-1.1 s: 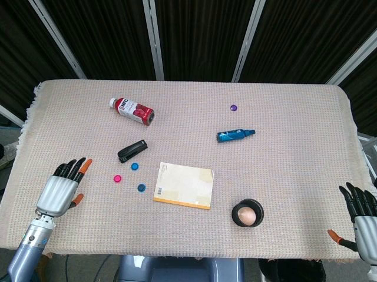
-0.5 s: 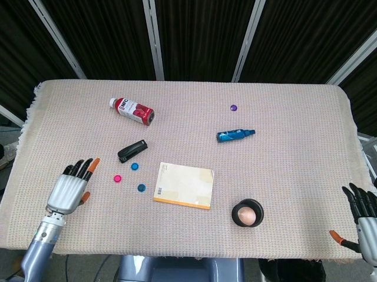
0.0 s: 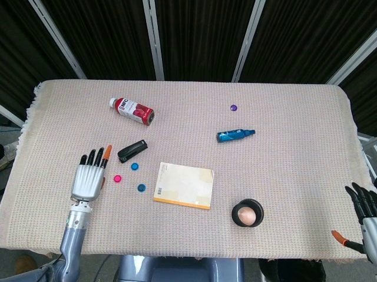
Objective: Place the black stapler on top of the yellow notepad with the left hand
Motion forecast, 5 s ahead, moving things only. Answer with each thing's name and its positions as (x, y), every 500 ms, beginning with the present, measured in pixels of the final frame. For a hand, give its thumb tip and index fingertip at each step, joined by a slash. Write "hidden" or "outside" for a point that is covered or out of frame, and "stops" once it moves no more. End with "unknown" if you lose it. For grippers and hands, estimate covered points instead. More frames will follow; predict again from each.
black stapler: (133, 151) (133, 151) (133, 151) (133, 150) (133, 151) (135, 151) (133, 152) (132, 151) (153, 157) (188, 174) (188, 186)
left hand: (104, 178)/(110, 146) (113, 167)/(118, 135) (121, 161)/(126, 130) (124, 158)/(127, 127) (125, 158)/(127, 135) (127, 159)/(129, 143) (124, 159)/(125, 145) (121, 158)/(122, 144) (141, 164)/(143, 150) (176, 180)/(180, 167) (175, 191)/(179, 179)
right hand: (332, 231)/(345, 187) (330, 227)/(343, 182) (330, 225)/(341, 181) (330, 228)/(341, 183) (328, 230)/(338, 185) (327, 232)/(337, 187) (325, 232)/(333, 187) (323, 232)/(330, 187) (323, 232)/(330, 187) (325, 233)/(333, 188) (326, 233)/(335, 188)

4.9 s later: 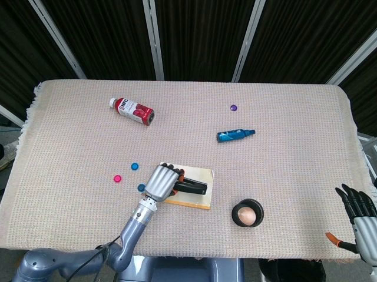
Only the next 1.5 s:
black stapler: (190, 186) (182, 189) (184, 190) (185, 190)
left hand: (176, 190)/(181, 178) (168, 194)/(173, 183) (168, 191)/(177, 165) (131, 187)/(138, 154)

